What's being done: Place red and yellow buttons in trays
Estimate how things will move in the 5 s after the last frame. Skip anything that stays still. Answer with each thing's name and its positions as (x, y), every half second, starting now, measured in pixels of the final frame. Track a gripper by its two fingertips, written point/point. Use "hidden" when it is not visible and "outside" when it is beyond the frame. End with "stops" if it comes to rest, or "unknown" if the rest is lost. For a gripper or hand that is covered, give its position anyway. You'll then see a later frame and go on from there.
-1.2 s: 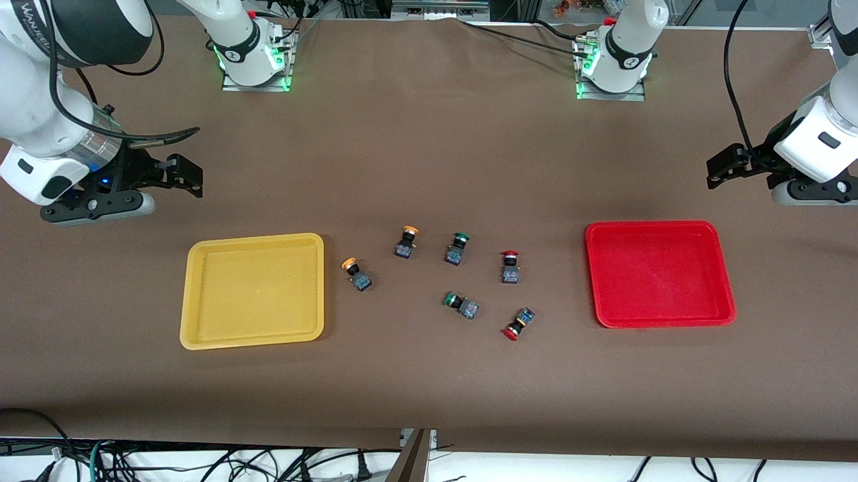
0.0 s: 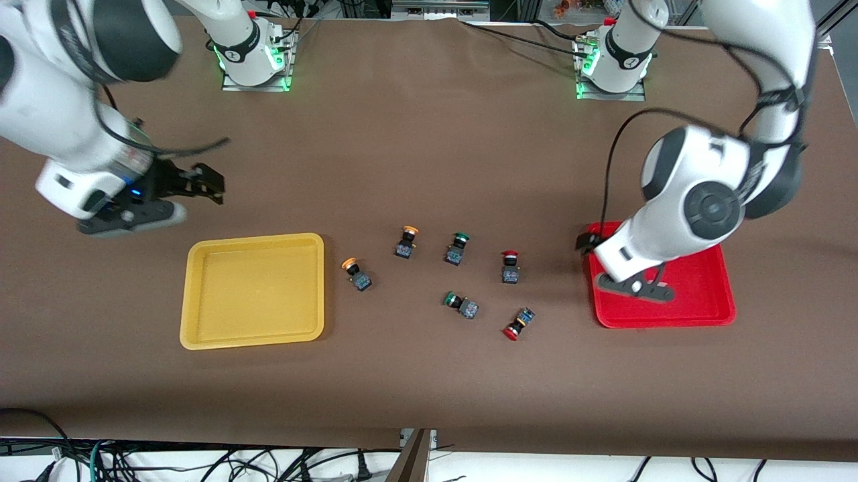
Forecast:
yellow button: (357, 274) hidden hidden hidden hidden hidden hidden (271, 280) stops
red button: (517, 324) (517, 324) (517, 324) (517, 324) hidden hidden hidden (639, 268) stops
robot's left gripper: (584, 252)/(626, 261) (508, 299)/(544, 312) (506, 308)/(540, 322) (504, 307)/(530, 320) (538, 315)/(550, 321) (617, 269)/(631, 273) (620, 263)/(647, 270) (525, 250)/(562, 254) (496, 275)/(531, 273) (499, 271)/(518, 270) (558, 272)/(575, 269)
robot's right gripper: (167, 210)/(217, 201) (266, 253)/(306, 238) (341, 276)/(374, 261) (353, 278)/(377, 267) (358, 277)/(372, 271) (296, 288)/(311, 280) (268, 291)/(296, 278) (347, 253)/(383, 252) (390, 234)/(423, 241) (395, 241)/(410, 245) (338, 261)/(355, 260)

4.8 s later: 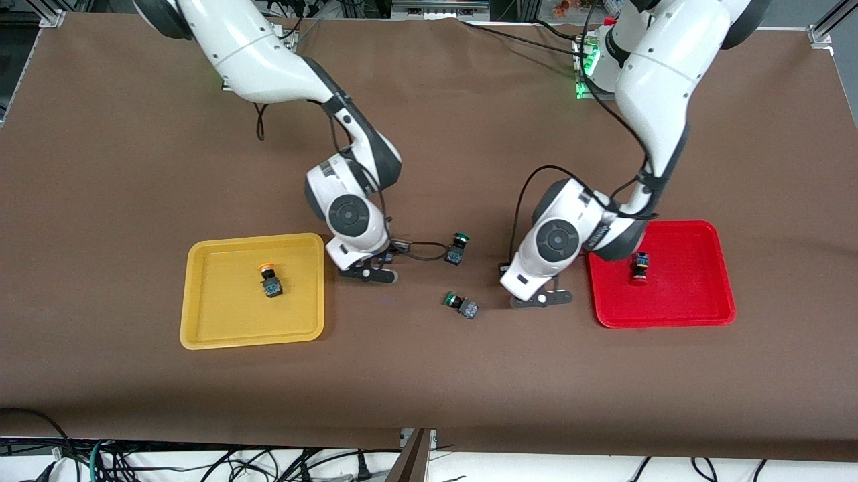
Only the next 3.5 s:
robot's left gripper: (516, 273)/(533, 271) (636, 272)/(655, 272) (654, 274)/(676, 278) (679, 283)/(724, 293) (725, 216)/(782, 224) (713, 190)/(770, 194) (707, 177)/(761, 181) (710, 180)/(765, 184)
robot's right gripper: (377, 248)/(393, 250) (282, 279)/(300, 276) (280, 273)/(311, 269) (253, 272)/(295, 268) (164, 189)/(215, 184) (150, 179)/(201, 174) (143, 183)/(196, 178) (137, 184)/(190, 180)

